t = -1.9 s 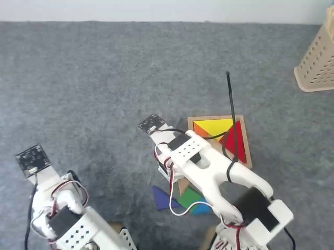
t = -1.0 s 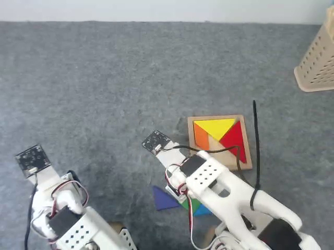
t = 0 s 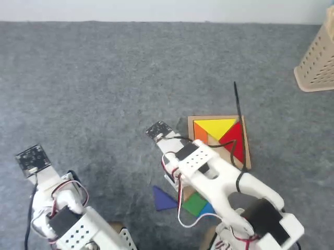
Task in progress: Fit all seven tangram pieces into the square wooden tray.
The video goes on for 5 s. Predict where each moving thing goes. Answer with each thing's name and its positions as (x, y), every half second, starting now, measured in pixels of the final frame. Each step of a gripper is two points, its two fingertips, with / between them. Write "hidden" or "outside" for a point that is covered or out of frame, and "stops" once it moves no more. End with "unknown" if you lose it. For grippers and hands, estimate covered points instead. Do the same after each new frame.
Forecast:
small tan triangle: (187, 192) (184, 194) hidden hidden hidden (172, 173) stops
green square: (195, 204) (194, 204) (194, 204) (194, 204) (193, 204) (192, 205) (188, 203) (184, 199) (179, 196) stops
right gripper: (181, 186)/(189, 180) (188, 182)/(196, 174) (191, 197)/(198, 187) (183, 193)/(189, 183) (189, 198)/(193, 188) (200, 208)/(201, 196) (201, 205)/(203, 194) (200, 200)/(203, 189) (199, 195)/(203, 185) (210, 205)/(210, 194) (211, 209)/(211, 198)

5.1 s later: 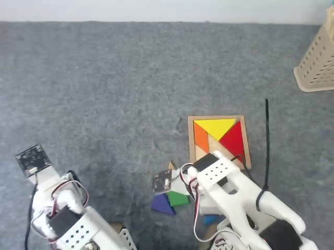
small blue triangle: (211, 216) (214, 209) (216, 206) hidden hidden hidden hidden (168, 139) hidden hidden hidden
right gripper: (211, 210)/(210, 199) (209, 198)/(211, 188) (211, 196)/(213, 185) (213, 205)/(213, 193) (205, 199)/(207, 188) (194, 183)/(199, 174) (185, 171)/(192, 163) (176, 158)/(185, 152) (170, 172)/(181, 166) (166, 182)/(178, 176) (166, 177)/(178, 172)

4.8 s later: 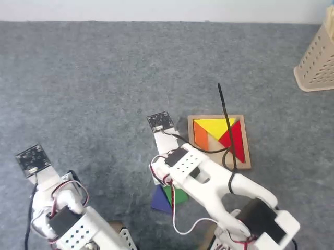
right gripper: (165, 177)/(178, 171) (167, 179)/(179, 173) (169, 181)/(180, 175) (172, 180)/(182, 173) (177, 173)/(186, 167) (181, 166)/(191, 160) (194, 156)/(203, 149) (209, 147)/(218, 140) (212, 146)/(221, 140) (221, 141)/(228, 137) (217, 151)/(223, 146)

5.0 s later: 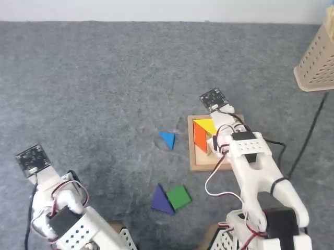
right gripper: (217, 151)/(223, 146) (216, 149)/(222, 145) (207, 161)/(214, 157) (192, 193)/(197, 185) (188, 211)/(190, 198) (184, 210)/(185, 190) (181, 209)/(178, 189) (177, 206)/(175, 187) (180, 185)/(187, 168) (198, 165)/(210, 152) (210, 157)/(224, 145)

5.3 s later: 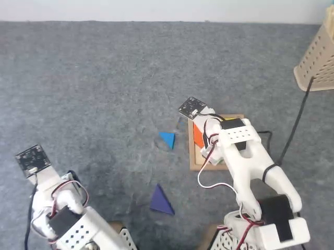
purple triangle: (161, 202) (161, 202) (161, 202) (161, 202) (161, 202) (161, 202) hidden hidden hidden (164, 174) hidden
right gripper: (211, 159)/(224, 146) (215, 152)/(225, 143) (215, 156)/(225, 148) (215, 158)/(224, 151) (208, 164)/(216, 156) (182, 193)/(187, 182) (168, 205)/(171, 190) (165, 201)/(169, 186) (170, 188)/(176, 175) (174, 174)/(182, 165) (164, 186)/(172, 172)

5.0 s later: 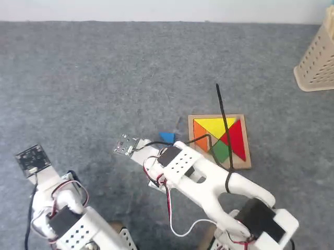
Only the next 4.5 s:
right gripper: (164, 186)/(172, 172) (164, 187)/(172, 173) (163, 187)/(173, 175) (162, 186)/(172, 175) (160, 185)/(171, 175) (163, 187)/(173, 176) (190, 170)/(200, 159) (199, 166)/(209, 155) stops

